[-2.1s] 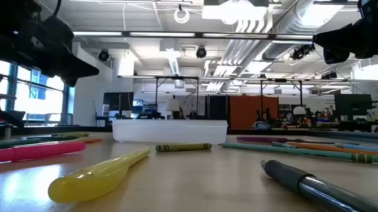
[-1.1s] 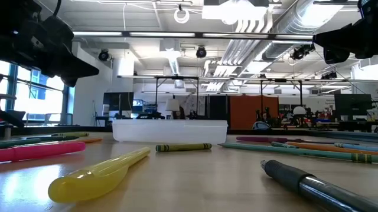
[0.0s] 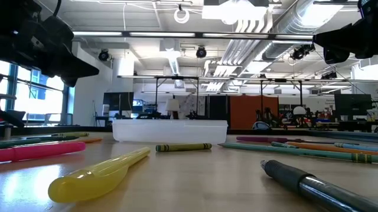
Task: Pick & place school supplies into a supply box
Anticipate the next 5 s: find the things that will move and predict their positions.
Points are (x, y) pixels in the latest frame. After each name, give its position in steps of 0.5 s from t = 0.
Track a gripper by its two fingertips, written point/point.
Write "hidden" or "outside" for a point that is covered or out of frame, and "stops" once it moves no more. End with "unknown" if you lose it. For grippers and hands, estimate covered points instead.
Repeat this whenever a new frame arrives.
robot's left gripper: (98, 73)/(97, 71) (98, 73)/(97, 71) (98, 73)/(97, 71) (99, 72)/(97, 71) (100, 73)/(99, 71) (103, 91)/(103, 90) (93, 106)/(100, 105) (79, 137)/(87, 138) (75, 142)/(84, 143) (84, 141)/(84, 141) (106, 123)/(113, 124)
robot's right gripper: (316, 39)/(316, 39) (316, 39)/(316, 39) (316, 39)/(316, 39) (316, 39)/(316, 39) (316, 39)/(316, 39) (316, 20)/(316, 20) (316, 14)/(316, 14) stops

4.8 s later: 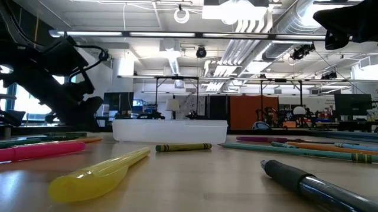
olive green crayon: (66, 135) (66, 135) (66, 135) (66, 135) (81, 136) (88, 136) (91, 137) (91, 137) (94, 136) (108, 135) (128, 133)
robot's left gripper: (98, 131)/(103, 131) (90, 132)/(96, 135) (67, 145)/(75, 148) (81, 143)/(86, 143) (101, 135)/(105, 134) (103, 135)/(107, 133) (93, 129)/(96, 127) (89, 128)/(92, 128) (85, 144)/(89, 145) (115, 125)/(116, 125) (160, 92)/(162, 91)

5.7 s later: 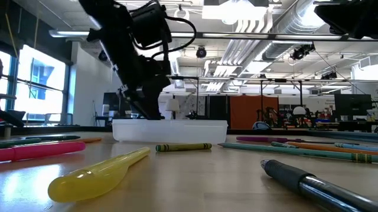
olive green crayon: (155, 131) (157, 134) (158, 137) (159, 140) stops
black felt-tip pen: (51, 138) (51, 138) (51, 138) (51, 138) (51, 138) (51, 138) (51, 138) (52, 138) (59, 139) (67, 139) (80, 140)
orange pencil: (63, 143) (63, 143) (63, 143) (63, 143) (63, 143) (63, 143) (63, 143) (63, 143) (65, 143) (67, 143) (77, 143)
robot's left gripper: (154, 122)/(158, 124) (90, 86)/(90, 89) (48, 124)/(44, 127) (41, 94)/(39, 95) (42, 115)/(40, 117) (51, 128)/(50, 131) (53, 132)/(55, 135) (50, 142)/(51, 147) (65, 145)/(66, 146) (74, 144)/(75, 146) (85, 143)/(85, 143)
robot's right gripper: (316, 9)/(316, 9) (316, 9)/(316, 9) (317, 9)/(317, 9) outside outside outside outside outside stops

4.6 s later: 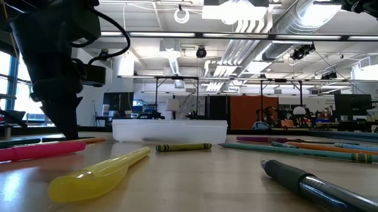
black felt-tip pen: (68, 140) (78, 139) (23, 136) (4, 138) (4, 138) (14, 138) (59, 139) stops
orange pencil: (68, 143) (78, 142) (81, 142) stops
robot's left gripper: (73, 146)/(74, 148) (88, 139)/(89, 139) (103, 89)/(103, 90) (55, 94)/(53, 96) outside (0, 140)/outside (80, 131)/(79, 131) (77, 131)/(76, 131) (63, 123)/(61, 123) (78, 90)/(79, 89) (78, 122)/(78, 122)

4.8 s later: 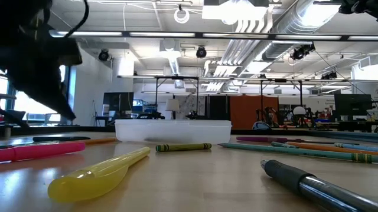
black felt-tip pen: (61, 139) (61, 139) (62, 138) (62, 138) (64, 137) (85, 111) (124, 81) (151, 99) (177, 118) (188, 135) (188, 138)
robot's left gripper: (75, 119)/(74, 118) (73, 125)/(72, 125) (73, 144)/(72, 146) (68, 151)/(68, 152) (76, 145)/(76, 145) (97, 118)/(98, 117) (156, 69)/(157, 67) (185, 118)/(187, 117) (188, 127)/(193, 128) (189, 117)/(196, 117) (188, 106)/(193, 106)
robot's right gripper: outside outside outside outside outside outside outside outside outside (276, 19)/(276, 19) (251, 38)/(251, 38)

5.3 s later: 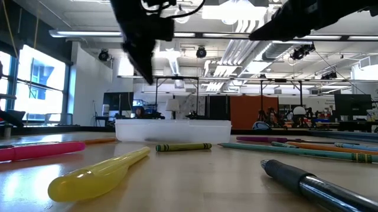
dark green pen: (19, 145) (19, 145) (19, 145) (19, 145) (17, 143) (15, 143) (57, 133) (109, 120) (162, 107) (163, 122) (164, 137)
orange pencil: (81, 142) (81, 142) (81, 142) (81, 142) (68, 142) stops
robot's left gripper: (150, 86)/(151, 84) (63, 104)/(59, 101) (47, 125)/(48, 120) (33, 140)/(39, 141) (27, 140)/(30, 145) (11, 154)/(11, 160) (49, 148)/(49, 149) (124, 110)/(124, 111) (171, 104)/(172, 104) (149, 125)/(150, 125) (79, 109)/(78, 110)
robot's right gripper: (249, 36)/(249, 36) (248, 36)/(248, 36) (234, 19)/(234, 19) (228, 27)/(228, 27) (227, 27)/(227, 27) (227, 27)/(227, 27) (227, 27)/(227, 27) (227, 27)/(227, 27) (227, 28)/(227, 28) (228, 33)/(228, 33) (228, 35)/(228, 35)

